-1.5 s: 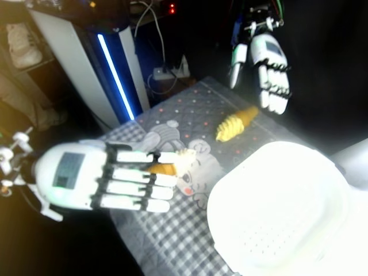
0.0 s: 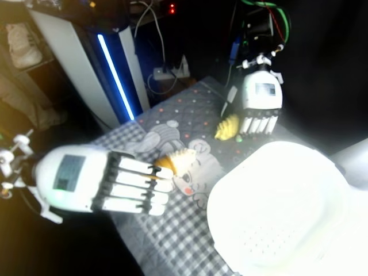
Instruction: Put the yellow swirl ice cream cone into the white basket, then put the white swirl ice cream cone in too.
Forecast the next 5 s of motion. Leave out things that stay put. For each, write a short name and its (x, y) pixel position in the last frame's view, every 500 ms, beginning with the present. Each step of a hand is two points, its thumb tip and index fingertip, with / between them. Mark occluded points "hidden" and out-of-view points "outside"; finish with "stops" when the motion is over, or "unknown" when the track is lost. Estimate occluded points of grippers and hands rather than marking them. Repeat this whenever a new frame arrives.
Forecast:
yellow swirl ice cream cone: (235, 124) (254, 111) (293, 152) (296, 198) (294, 203) (292, 207) (291, 211) stops
white swirl ice cream cone: (170, 164) (170, 164) (170, 164) (170, 164) (170, 164) (170, 164) (170, 164) (170, 164) (168, 164) (214, 156) (227, 178)
left robot hand: (137, 159)/(173, 173) (137, 160)/(173, 172) (144, 157)/(179, 172) (151, 139)/(188, 147) (157, 141)/(192, 147) (163, 143)/(197, 147) (168, 146)/(200, 150) (170, 154)/(198, 165) (170, 154)/(191, 166) (202, 143)/(238, 160) (172, 121)/(212, 125)
right robot hand: (222, 116)/(239, 139) (236, 105)/(264, 128) (268, 148)/(306, 171) (248, 142)/(299, 180) (242, 126)/(292, 158) (236, 110)/(285, 135) (231, 98)/(279, 117) (232, 98)/(279, 117) (232, 96)/(278, 114) (227, 97)/(269, 116) (227, 88)/(282, 93)

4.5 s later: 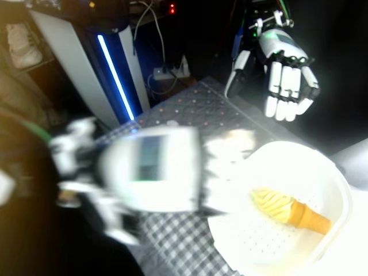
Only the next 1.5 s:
white swirl ice cream cone: (214, 156) (227, 178) (240, 200) (250, 217)
left robot hand: (202, 143)/(238, 160) (172, 121)/(212, 125) (142, 98)/(185, 89) (118, 81)/(164, 60)
right robot hand: (227, 97)/(269, 116) (227, 88)/(282, 93) (228, 79)/(295, 70) (229, 72)/(306, 52)

